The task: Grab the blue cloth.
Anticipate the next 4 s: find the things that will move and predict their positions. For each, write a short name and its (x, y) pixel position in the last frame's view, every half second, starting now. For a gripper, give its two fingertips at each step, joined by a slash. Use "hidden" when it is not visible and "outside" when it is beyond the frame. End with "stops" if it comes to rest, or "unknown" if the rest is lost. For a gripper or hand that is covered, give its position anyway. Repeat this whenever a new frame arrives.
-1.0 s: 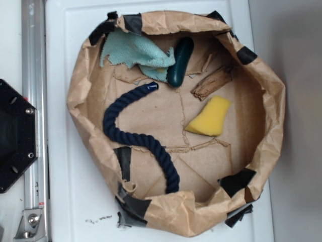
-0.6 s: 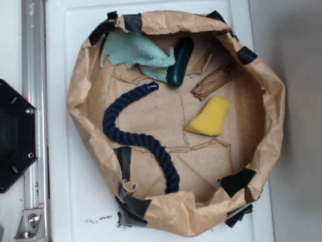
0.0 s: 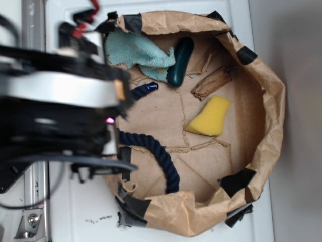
light blue cloth: (137, 54) hidden (137, 54) (141, 52) hidden hidden hidden hidden (165, 84)
dark green toy cucumber: (181, 62) (181, 62) (181, 62) (181, 62) hidden hidden (188, 65) (185, 64) (185, 64)
black robot gripper: (96, 76)/(103, 136) (131, 61)/(130, 109) (136, 50)/(131, 93) (135, 47)/(130, 84) (146, 51)/(142, 77) (158, 54)/(155, 68) (154, 52)/(151, 65) (145, 60)/(143, 72) (153, 78)/(151, 92)

